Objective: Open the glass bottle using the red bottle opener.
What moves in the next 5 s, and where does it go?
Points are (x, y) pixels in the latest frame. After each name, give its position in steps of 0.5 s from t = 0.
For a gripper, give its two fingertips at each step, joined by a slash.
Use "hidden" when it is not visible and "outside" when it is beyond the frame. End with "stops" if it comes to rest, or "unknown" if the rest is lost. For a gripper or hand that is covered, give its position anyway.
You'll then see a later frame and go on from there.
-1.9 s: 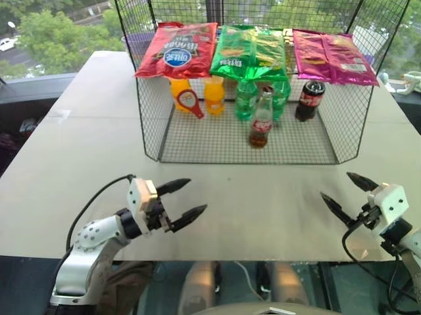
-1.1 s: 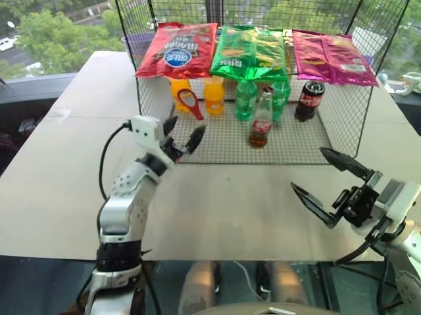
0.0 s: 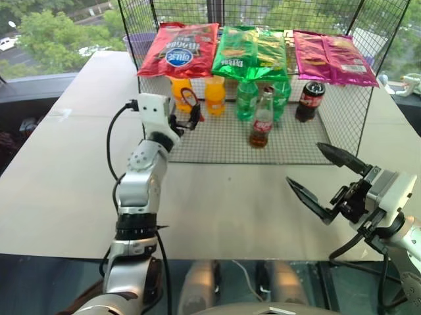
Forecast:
red bottle opener: (189, 102) (189, 102) (189, 102) (189, 99) (193, 101) (196, 103) (197, 107) (216, 136) (229, 151) (232, 157) (234, 162)
left gripper: (174, 99)/(199, 103) (173, 98)/(198, 100) (175, 98)/(196, 99) (182, 97)/(191, 98) (189, 98)/(194, 100) (192, 100)/(196, 102) (193, 104)/(197, 106) (211, 130)/(215, 133) (225, 145)/(228, 148) (228, 150)/(231, 153) (230, 154)/(233, 157)
right gripper: (286, 177)/(316, 142) (287, 179)/(316, 146) (287, 181)/(317, 147) (287, 181)/(318, 148) (286, 180)/(318, 147) (286, 179)/(317, 147) (284, 177)/(316, 147) (263, 175)/(286, 152) (247, 176)/(260, 160) (237, 181)/(247, 166) (234, 186)/(246, 172)

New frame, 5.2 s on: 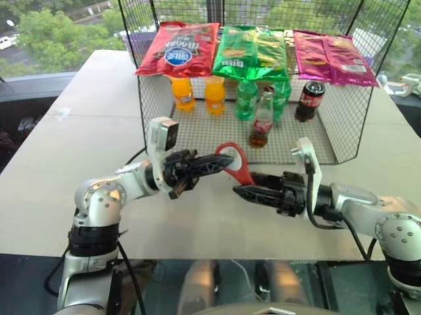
red bottle opener: (235, 163) (234, 169) (237, 173) (240, 171) (251, 165) (292, 156) (302, 154) (302, 156) (298, 158) (294, 160) (293, 159)
glass cola bottle: (262, 121) (262, 121) (262, 121) (262, 121) (262, 121) (262, 121) (262, 120) (260, 132) (256, 153) (251, 174) (251, 179)
metal bottle cap: (268, 89) (268, 89) (268, 89) (268, 89) (268, 89) (268, 89) (268, 87) (266, 101) (262, 125) (258, 149) (257, 154)
left gripper: (231, 156)/(234, 158) (231, 161)/(234, 164) (235, 165)/(238, 168) (235, 163)/(239, 170) (235, 155)/(238, 179) (243, 119)/(262, 138) (256, 112)/(272, 127) (257, 120)/(272, 136) (254, 137)/(266, 161) (251, 155)/(260, 187) (250, 159)/(259, 190)
right gripper: (232, 188)/(245, 175) (232, 191)/(241, 182) (231, 191)/(242, 177) (234, 188)/(243, 180) (244, 180)/(251, 175) (280, 167)/(287, 164) (287, 166)/(296, 163) (287, 167)/(297, 164) (285, 169)/(294, 166) stops

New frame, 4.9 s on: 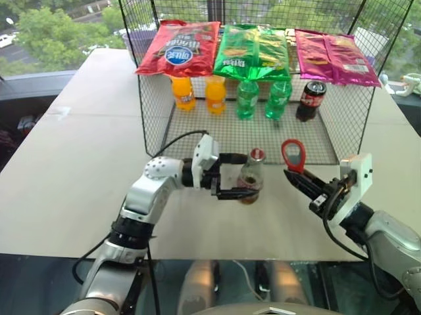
red bottle opener: (294, 159) (287, 161) (275, 148) (273, 149) (272, 150) (273, 151) (273, 150) (273, 149) (267, 146) (287, 122) (313, 154)
glass cola bottle: (251, 179) (251, 179) (252, 177) (252, 177) (253, 177) (254, 176) (255, 175) (257, 175) (259, 175) (262, 177) (257, 176)
metal bottle cap: (257, 154) (259, 152) (261, 150) (260, 148) (260, 146) (261, 146) (263, 145) (264, 145) (263, 147) hidden hidden
left gripper: (250, 159)/(259, 192) (251, 161)/(261, 184) (252, 159)/(262, 182) (253, 158)/(262, 180) (253, 157)/(262, 179) (254, 157)/(264, 180) (256, 157)/(265, 178) (258, 157)/(267, 178) (261, 158)/(270, 181) (265, 158)/(273, 182) (257, 158)/(267, 180)
right gripper: (284, 169)/(293, 166) (284, 169)/(293, 164) (276, 152)/(281, 145) (277, 153)/(281, 144) (278, 154)/(281, 143) (278, 156)/(281, 145) (278, 155)/(282, 144) (279, 152)/(282, 141) (277, 144)/(276, 134) (294, 127)/(296, 117) (308, 164)/(318, 161)

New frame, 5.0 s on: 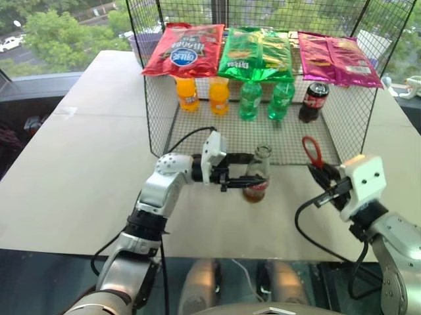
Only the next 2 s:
red bottle opener: (313, 154) (305, 190) (307, 193) stops
left gripper: (257, 158)/(267, 180) (255, 157)/(265, 179) (251, 150)/(261, 182) (219, 155)/(229, 184) (192, 166)/(207, 192)
right gripper: (308, 164)/(318, 161) (291, 200)/(312, 192) (303, 192)/(331, 181) (311, 192)/(340, 177) (321, 194)/(350, 177)

